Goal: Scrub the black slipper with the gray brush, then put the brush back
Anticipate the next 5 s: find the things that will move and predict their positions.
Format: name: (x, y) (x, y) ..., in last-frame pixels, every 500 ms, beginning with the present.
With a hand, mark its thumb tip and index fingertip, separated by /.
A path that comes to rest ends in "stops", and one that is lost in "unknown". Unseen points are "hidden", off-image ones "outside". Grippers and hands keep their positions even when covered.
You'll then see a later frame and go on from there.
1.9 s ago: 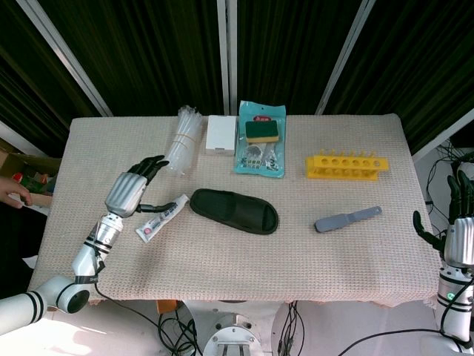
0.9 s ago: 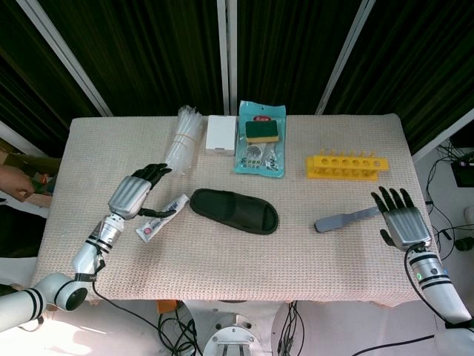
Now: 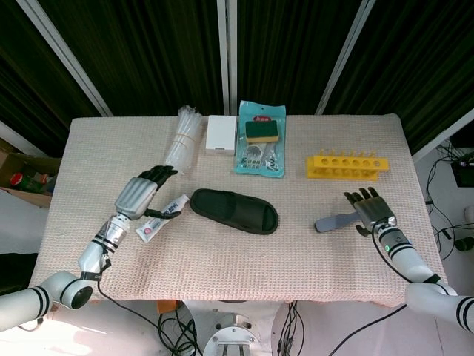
gray brush: (347, 220) (347, 220) (347, 220) (347, 219) (346, 216) (346, 218) (345, 220) (345, 220) (342, 215) (337, 201) (332, 192)
left robot hand: (181, 213)/(178, 172) (182, 213)/(179, 172) (184, 215)/(181, 174) (186, 217)/(184, 176) (184, 219)/(184, 177) (184, 219)/(184, 178) (184, 220)/(184, 179) (184, 221)/(185, 179) (185, 222)/(187, 180) (187, 221)/(191, 180) (192, 219)/(207, 183)
right robot hand: (357, 226)/(344, 194) (356, 221)/(344, 189) (356, 220)/(343, 188) (353, 220)/(339, 190) (350, 220)/(338, 199) (350, 221)/(340, 206) (349, 223)/(341, 211) (345, 226)/(338, 212) (339, 223)/(334, 206) (332, 210)/(330, 191) (326, 201)/(325, 182)

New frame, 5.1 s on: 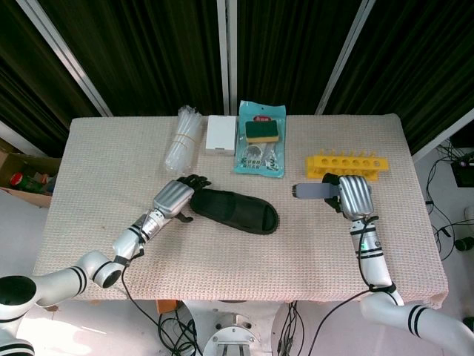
gray brush: (331, 191) (333, 191) (314, 198) (293, 198) (283, 197) (278, 196) (285, 196) (272, 194) (283, 193) (273, 191) (288, 192)
left robot hand: (193, 219)/(211, 183) (199, 217)/(212, 191) (202, 217)/(212, 191) (203, 217)/(212, 190) (202, 216)/(210, 190) (200, 215)/(206, 190) (199, 214)/(204, 191) (201, 214)/(205, 194) stops
right robot hand: (325, 200)/(324, 180) (327, 200)/(327, 180) (309, 206)/(307, 189) (289, 207)/(286, 189) (281, 206)/(277, 190) (277, 205)/(271, 189) (283, 204)/(279, 189) (272, 202)/(264, 187) (281, 202)/(276, 186) (273, 201)/(266, 186) (284, 202)/(280, 186)

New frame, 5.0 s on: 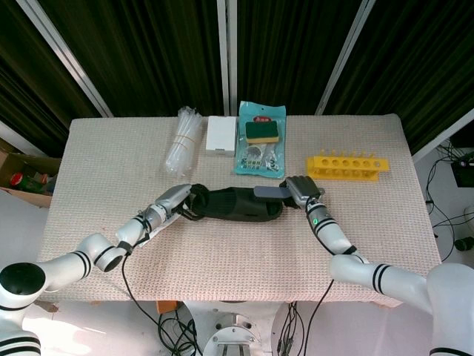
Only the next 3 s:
gray brush: (288, 192) (272, 193) (283, 195) (310, 195) (337, 207) (334, 216) (334, 223)
left robot hand: (203, 217)/(206, 197) (204, 217)/(207, 197) (204, 217)/(207, 197) (201, 217)/(207, 195) (192, 214)/(204, 186) (176, 214)/(183, 176) (167, 215)/(174, 174)
right robot hand: (284, 202)/(280, 186) (272, 202)/(264, 186) (281, 204)/(276, 188) (306, 205)/(302, 188) (333, 216)/(328, 198) (331, 224)/(325, 207) (335, 229)/(326, 208)

